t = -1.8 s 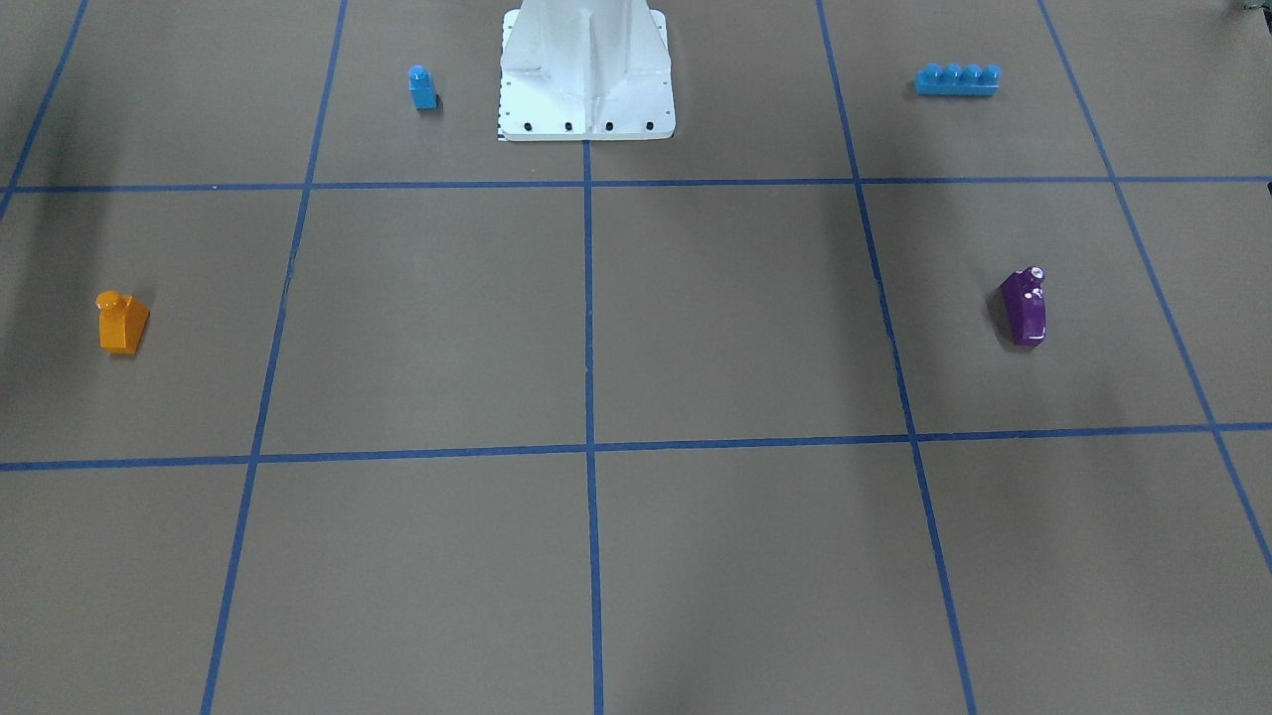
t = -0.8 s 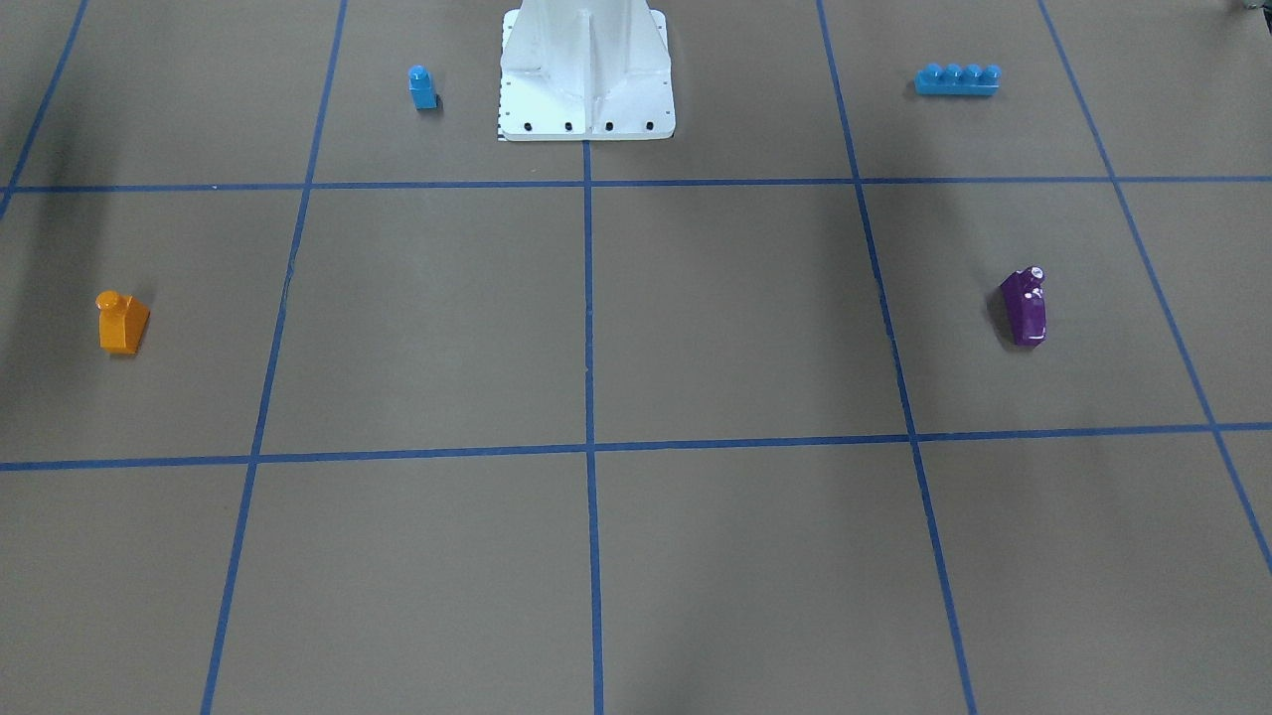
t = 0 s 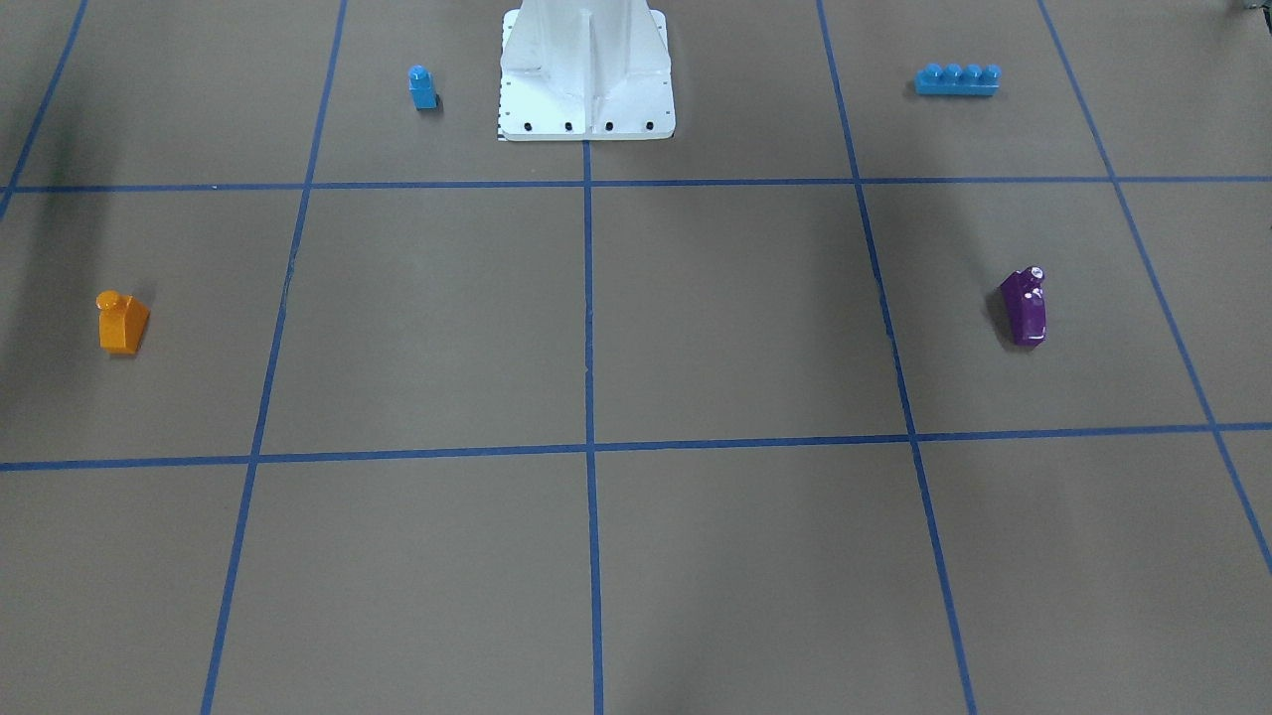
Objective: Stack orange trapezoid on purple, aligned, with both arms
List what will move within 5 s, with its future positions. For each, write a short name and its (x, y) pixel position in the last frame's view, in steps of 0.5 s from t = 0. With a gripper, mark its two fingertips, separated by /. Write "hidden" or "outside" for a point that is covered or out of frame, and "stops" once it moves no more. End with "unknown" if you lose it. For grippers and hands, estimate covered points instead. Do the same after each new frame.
purple trapezoid block: (1024, 306) (1024, 306) (1024, 306) (1024, 306) (1026, 307) (973, 302) (875, 291) (778, 281) (695, 288) (611, 295) (596, 296)
robot's left gripper: outside (1228, 289)/(1153, 273) (1110, 296)/(1044, 292) (1060, 293)/(996, 290) (1046, 301)/(1009, 299) (1027, 300)/(1002, 298) (933, 287)/(907, 286) (727, 265)/(701, 264) (622, 270)/(598, 270) (611, 282)/(587, 282) (601, 284)/(576, 283)

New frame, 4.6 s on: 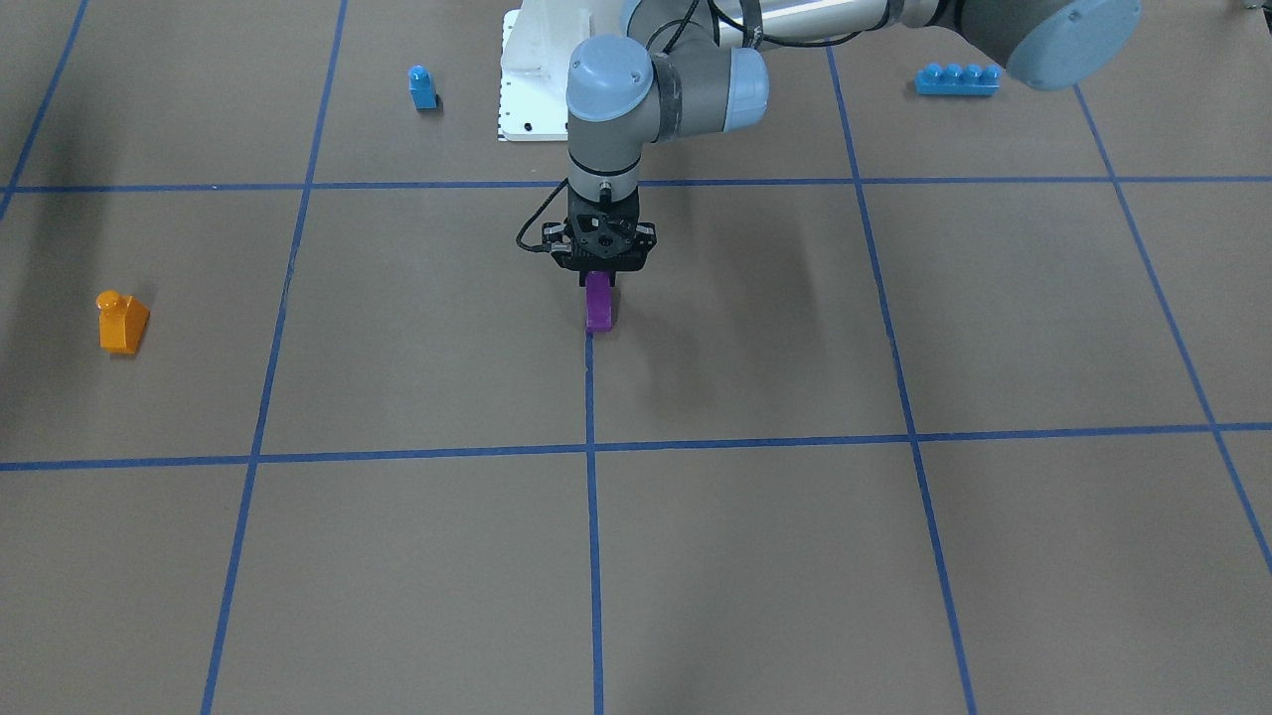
robot's left gripper: (610, 283)/(586, 283) (600, 284)/(576, 283) (601, 285)/(577, 284) (603, 285)/(577, 284) (615, 284)/(556, 281) (704, 263)/(633, 249) (966, 265)/(886, 237) (1138, 264)/(1051, 229) stops
robot's right gripper: outside outside outside outside outside outside outside (53, 292)/outside (105, 315)/(32, 317) (120, 319)/(61, 321) (132, 319)/(80, 322)

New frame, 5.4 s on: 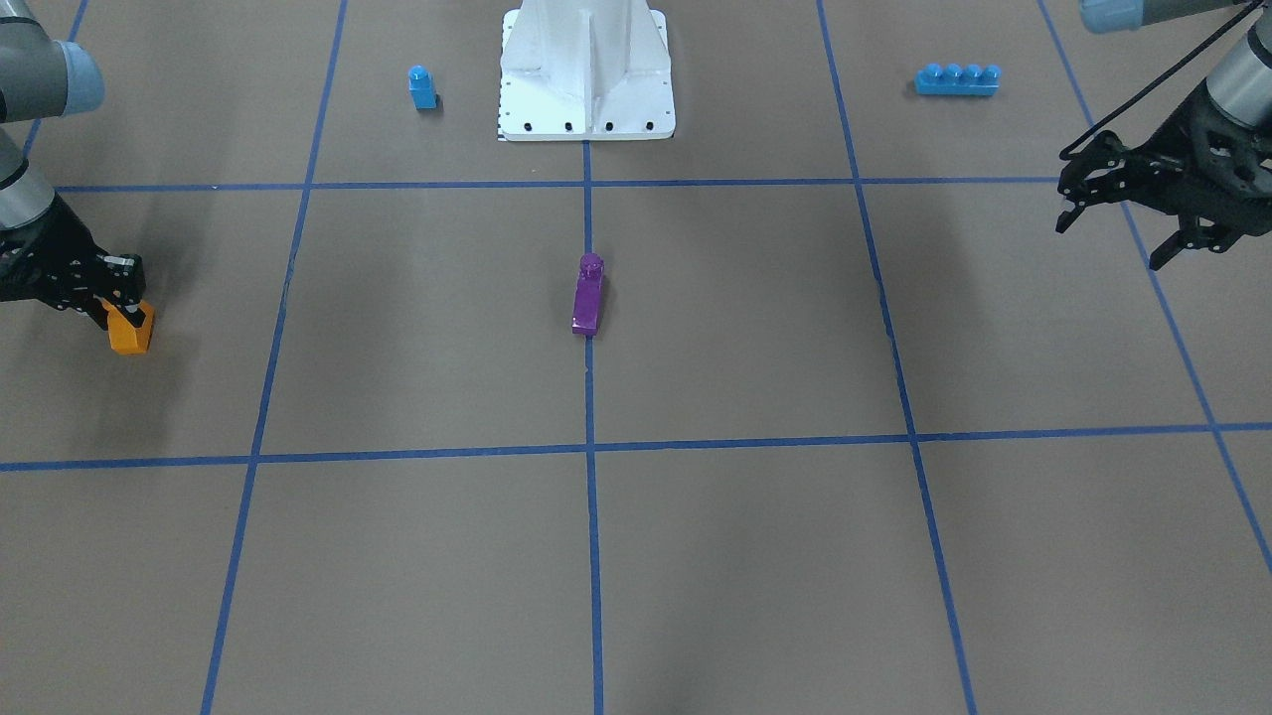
orange trapezoid block: (129, 324) (212, 331) (294, 338) (412, 308) (540, 267) (570, 262) (581, 264) stops
robot's left gripper: (1146, 264)/(1059, 230) (1155, 263)/(1068, 231) (1251, 254)/(1160, 232) outside outside stops
robot's right gripper: (129, 326)/(102, 328) (168, 338)/(141, 342) (290, 349)/(260, 351) (455, 295)/(425, 296) (563, 269)/(535, 268) (595, 277)/(568, 273) stops

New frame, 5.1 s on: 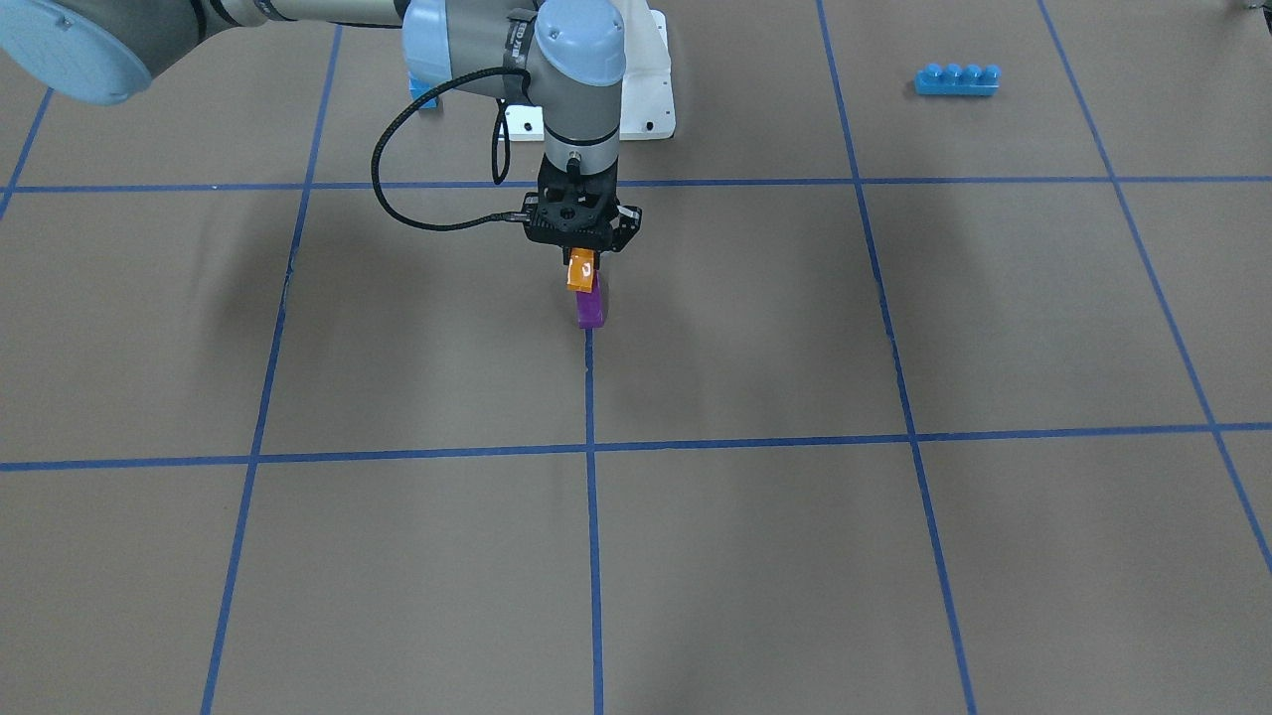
robot's right gripper: (594, 276)/(569, 272) (595, 275)/(570, 273) (596, 274)/(571, 273) (606, 270)/(565, 268) (622, 259)/(552, 257) (562, 274)/(483, 273) (346, 304)/(250, 307) (23, 301)/outside outside outside outside

